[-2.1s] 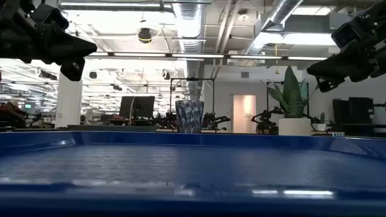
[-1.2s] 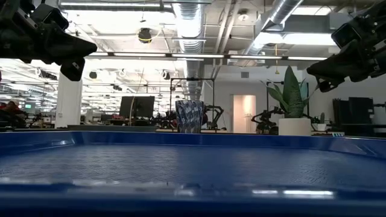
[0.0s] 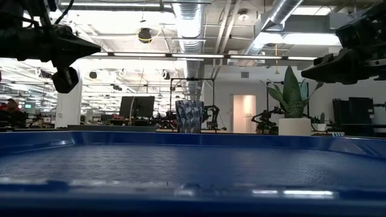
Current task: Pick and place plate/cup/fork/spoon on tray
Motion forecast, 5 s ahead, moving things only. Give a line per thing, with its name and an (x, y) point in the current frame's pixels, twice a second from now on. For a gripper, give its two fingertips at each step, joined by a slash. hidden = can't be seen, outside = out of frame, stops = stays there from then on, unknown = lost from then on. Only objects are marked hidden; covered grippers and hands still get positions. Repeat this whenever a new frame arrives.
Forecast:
iridescent metal fork: (345, 136) (345, 136) (345, 136) (345, 136) (345, 136) (345, 136) (345, 136) (341, 129) (335, 116) (328, 103) (326, 109)
robot's left gripper: (101, 50)/(101, 50) (106, 42)/(106, 42) outside outside outside outside (131, 2)/outside (130, 5)/outside stops
robot's right gripper: (303, 73)/(300, 73) (306, 2)/(302, 8) outside (305, 39)/(310, 43) (336, 94)/(364, 98) (334, 120)/(364, 119) (336, 144)/(367, 141) (345, 149)/(355, 148) (342, 140)/(343, 140) (307, 106)/(308, 106) (306, 96)/(309, 97)

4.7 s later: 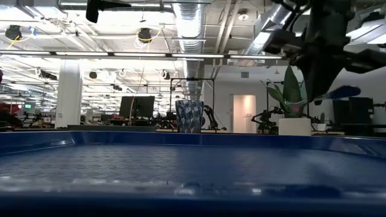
iridescent metal fork: (326, 98) (326, 117) (327, 137) (325, 147) (321, 146) (316, 154) (315, 159) stops
robot's left gripper: (130, 5)/outside (131, 8)/outside (130, 12)/outside stops
robot's right gripper: (308, 102)/(310, 102) (305, 103)/(309, 104) (289, 148)/(294, 149) (303, 151)/(309, 152) (308, 152)/(317, 153) (306, 151)/(319, 152) (316, 97)/(327, 98) outside outside outside outside

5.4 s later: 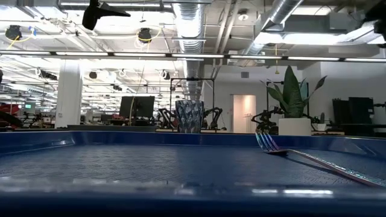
metal spoon with teal handle: hidden hidden hidden hidden hidden hidden (383, 75) (361, 79) (350, 93) (345, 108) (340, 122)
robot's left gripper: (130, 15)/outside (132, 20)/(139, 5) (136, 25)/(143, 10) stops
robot's right gripper: outside outside outside outside outside outside outside (358, 82)/(359, 83) (347, 97)/(349, 97) (331, 118)/(334, 118) (333, 131)/(337, 131)

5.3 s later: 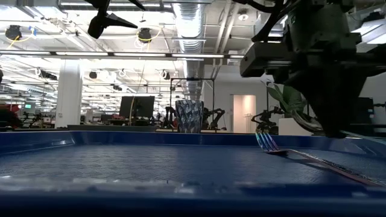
metal spoon with teal handle: (337, 130) (337, 134) (337, 138) (337, 144) (337, 148) (335, 149) (332, 149) (332, 149) stops
robot's right gripper: (330, 137)/(334, 136) (339, 142)/(343, 142) (336, 142)/(341, 142) (335, 152)/(341, 152) (337, 156)/(346, 156) (334, 157)/(343, 157) (326, 156)/(334, 156) (326, 156)/(334, 156) (325, 156)/(334, 156) (321, 156)/(329, 156) (320, 156)/(339, 157)

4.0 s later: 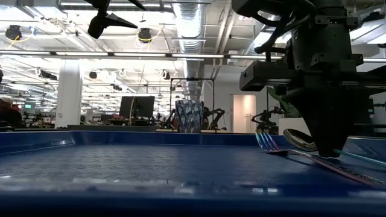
faceted translucent blue cup: (189, 118) (189, 118) (189, 118) (189, 118) (189, 118) (189, 118) (189, 118) (189, 118) (191, 111) (182, 97) (158, 74)
robot's left gripper: (137, 27)/(144, 11) (137, 27)/(144, 11) (137, 27)/(144, 11) (137, 27)/(144, 11) (137, 27)/(144, 11) (134, 33)/(141, 18) (129, 39)/(138, 26) (125, 43)/(134, 31) (122, 46)/(132, 34) (103, 55)/(116, 47) (82, 55)/(95, 47)
robot's right gripper: (325, 156)/(334, 156) (321, 156)/(329, 156) (320, 156)/(339, 157) (306, 134)/(339, 136) (260, 56)/(273, 60) (214, 66)/(219, 70) (189, 86)/(192, 86) (188, 98)/(189, 98) (188, 112)/(189, 111) (176, 72)/(176, 72) (154, 48)/(154, 48)

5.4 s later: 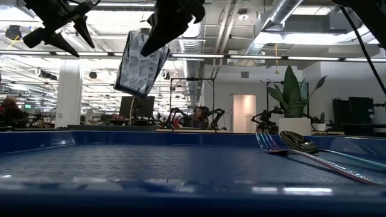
faceted translucent blue cup: (141, 64) (138, 82) (134, 93) (134, 101) (135, 104) stops
robot's right gripper: (145, 54)/(144, 54) (139, 66)/(139, 66) (135, 77)/(135, 77) (137, 88)/(136, 88) (135, 85)/(134, 87) (134, 83)/(131, 87) (123, 73)/(120, 78) (123, 13)/(125, 27) (165, 50)/(169, 55) (150, 101)/(162, 108) (143, 111)/(157, 120)

